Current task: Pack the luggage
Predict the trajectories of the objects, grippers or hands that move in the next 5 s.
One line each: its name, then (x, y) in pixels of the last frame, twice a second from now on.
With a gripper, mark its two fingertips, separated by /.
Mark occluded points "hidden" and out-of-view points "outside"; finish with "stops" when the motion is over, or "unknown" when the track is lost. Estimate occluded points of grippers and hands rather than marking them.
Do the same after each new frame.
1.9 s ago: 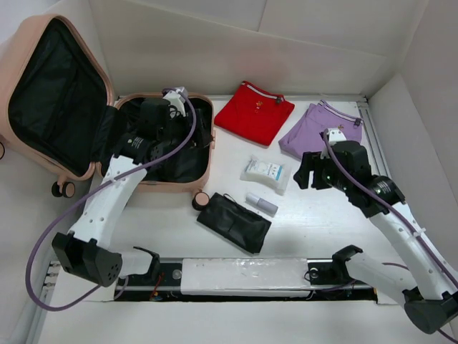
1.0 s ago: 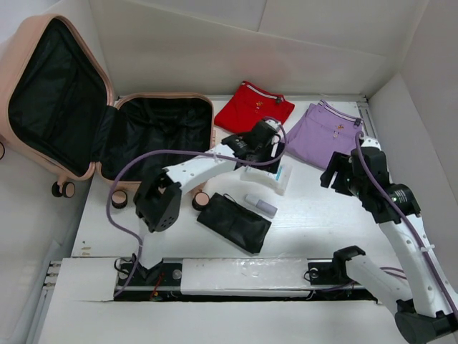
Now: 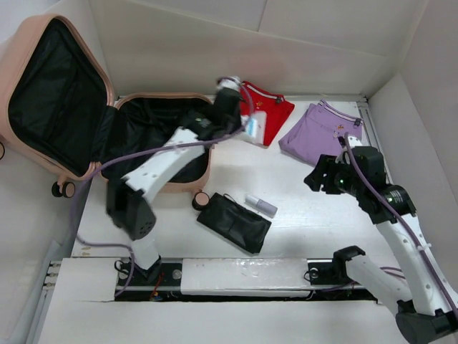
white packet with blue label: (248, 127) (170, 158) (169, 161) (169, 161) (167, 162) (166, 159) (167, 156) stops
small lavender bottle: (261, 205) (261, 205) (262, 204) (251, 168) (194, 166) (150, 169) stops
black zip pouch: (234, 223) (234, 223) (234, 223) (234, 223) (234, 223) (234, 223) (234, 223) (234, 223) (242, 219) (279, 223) (217, 151)
robot's left gripper: (236, 124)/(239, 124) (157, 141)/(181, 131) (164, 144)/(186, 136) (170, 142)/(191, 135) (160, 143)/(180, 134) (167, 160)/(187, 153) (203, 220)/(225, 217) (213, 235)/(231, 226) (232, 233)/(238, 228) (265, 225)/(268, 223) (242, 160)/(245, 158)
robot's right gripper: (305, 179)/(319, 180) (263, 207)/(278, 201) (259, 206)/(273, 201) (250, 176)/(257, 173) (178, 149)/(184, 148) (189, 145)/(201, 146) (262, 172)/(274, 170) (266, 184)/(278, 180) (265, 194)/(274, 189) (271, 186)/(280, 179) (307, 150)/(321, 145)

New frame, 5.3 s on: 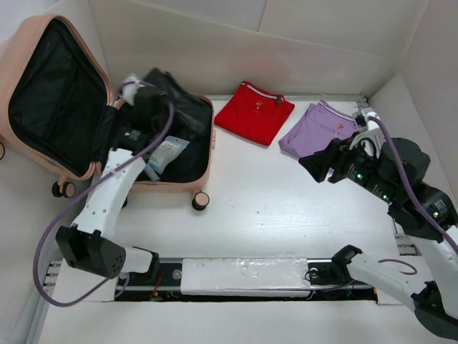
black zip pouch: (175, 102) (148, 139) stops
folded red shirt: (254, 114) (254, 114) (254, 114) (254, 114) (255, 114) (257, 126) (259, 146) (261, 144) (248, 132) (215, 116) (179, 127)
robot's left gripper: (173, 111)/(175, 109) (165, 147)/(182, 128) (243, 138)/(259, 123) (249, 140)/(257, 123) (250, 139)/(255, 128) (255, 146)/(256, 144) (250, 180)/(263, 168) (249, 167)/(254, 161) (253, 148)/(254, 147) (196, 106)/(198, 105) (140, 129)/(142, 127)
robot's right gripper: (300, 157)/(313, 153) (294, 169)/(309, 166) (310, 170)/(324, 169) (308, 182)/(322, 180) (307, 185)/(321, 182) (307, 183)/(322, 180) (301, 181)/(315, 178) (303, 182)/(317, 179) (309, 179)/(323, 176) (303, 173)/(317, 170) (300, 172)/(314, 169)

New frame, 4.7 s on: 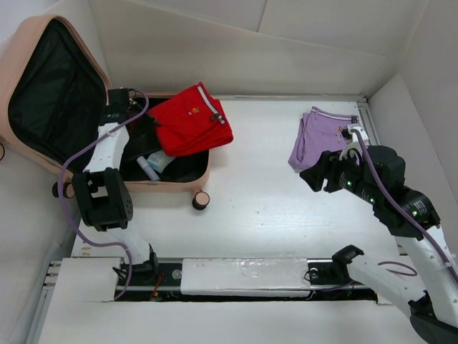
folded red shirt: (190, 122) (168, 132) (164, 134) stops
folded purple shirt: (329, 142) (329, 142) (329, 142) (330, 143) (326, 144) (303, 146) (299, 147) (300, 147) (295, 145) (211, 114) (166, 119)
robot's left gripper: (158, 126)/(159, 124) (120, 134)/(134, 119) (246, 121)/(268, 114) (289, 162)/(309, 157) (298, 168)/(300, 168) (238, 142)/(252, 136) (267, 172)/(285, 166) (271, 161)/(282, 153) (271, 152)/(273, 151) (174, 90)/(176, 89) (127, 140)/(133, 133)
robot's right gripper: (301, 172)/(314, 169) (298, 173)/(314, 170) (318, 151)/(320, 151) (331, 152)/(345, 154) (326, 160)/(339, 161) (312, 164)/(324, 164) (305, 167)/(317, 168) (310, 170)/(322, 169) (309, 170)/(322, 169) (302, 163)/(314, 163) (298, 163)/(310, 162)

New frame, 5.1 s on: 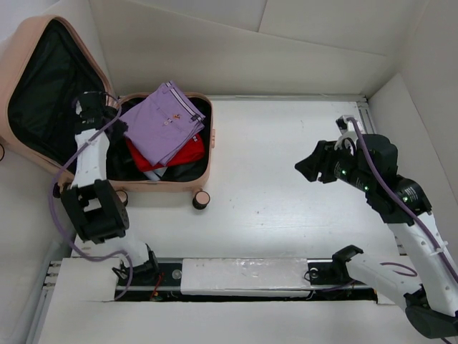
pink hard-shell suitcase: (107, 118) (107, 118) (107, 118) (107, 118) (107, 118) (107, 118) (107, 118) (107, 118) (107, 118) (107, 118) (118, 121)
folded purple shirt: (160, 124) (160, 124) (160, 124) (160, 124) (160, 125) (161, 130) stops
robot's left gripper: (121, 135)/(125, 130) (86, 150)/(94, 129) (155, 170)/(166, 155) (161, 162)/(170, 148) (160, 159)/(162, 157) (152, 160)/(154, 158) (131, 158)/(144, 139) (33, 195)/(41, 162) (22, 171)/(33, 146) (29, 154)/(32, 149) (50, 148)/(51, 145)
robot's right gripper: (296, 164)/(308, 163) (289, 189)/(293, 187) (281, 206)/(289, 198) (283, 205)/(290, 197) (281, 204)/(289, 197) (278, 203)/(286, 196) (279, 203)/(286, 197) (276, 216)/(283, 206) (274, 221)/(281, 208) (276, 217)/(285, 205) (279, 218)/(289, 207)

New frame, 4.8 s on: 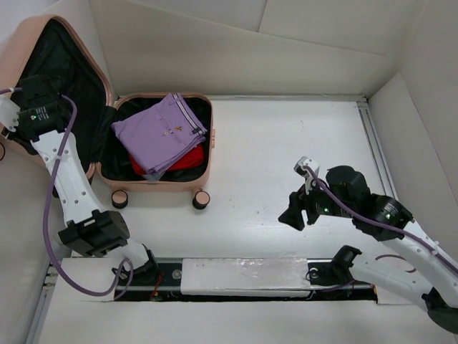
pink hard-shell suitcase: (107, 118) (136, 125) (147, 128) (152, 134) (154, 136) (158, 137) (202, 150) (248, 160) (249, 160) (248, 159) (227, 151)
robot's left gripper: (32, 152)/(33, 149) (125, 158)/(145, 146) (197, 136)/(207, 133) (143, 47)/(150, 35) (88, 96)/(93, 82) (106, 129)/(109, 121) (143, 165)/(148, 159) (165, 181)/(187, 169) (160, 99)/(170, 90) (187, 154)/(193, 149) (174, 193)/(179, 188)
robot's right gripper: (278, 218)/(288, 206) (272, 217)/(281, 206) (260, 192)/(272, 183) (269, 181)/(270, 181) (244, 159)/(251, 156) (228, 132)/(235, 132) (255, 143)/(262, 144) (220, 102)/(225, 103) (325, 115)/(325, 115) (303, 163)/(309, 165) (263, 113)/(271, 114)

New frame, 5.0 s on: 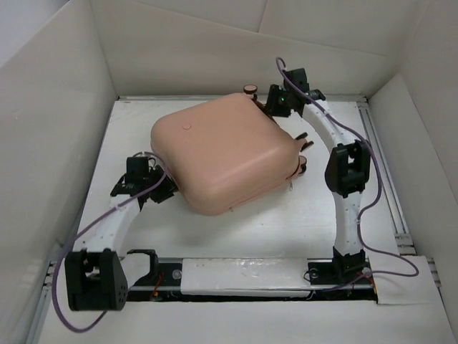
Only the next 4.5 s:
pink hard-shell suitcase: (226, 151) (226, 151) (226, 150) (226, 150) (227, 149) (228, 149) (227, 150) (234, 160) (253, 172) (258, 175)
robot's left gripper: (174, 193)/(180, 188) (183, 194)/(186, 192) (176, 193)/(182, 189) (180, 196)/(186, 190) (184, 188)/(187, 185) (184, 187)/(187, 184) (184, 187)/(187, 185) (183, 191)/(185, 188) (195, 195)/(198, 193) (196, 198)/(199, 196)
robot's right gripper: (262, 113)/(270, 114) (276, 111)/(276, 111) (251, 227)/(252, 226) (241, 223)/(249, 217) (225, 213)/(234, 207) (235, 212)/(244, 206) (235, 206)/(238, 204) (214, 228)/(214, 228) (212, 239)/(218, 233) (264, 241)/(265, 241)

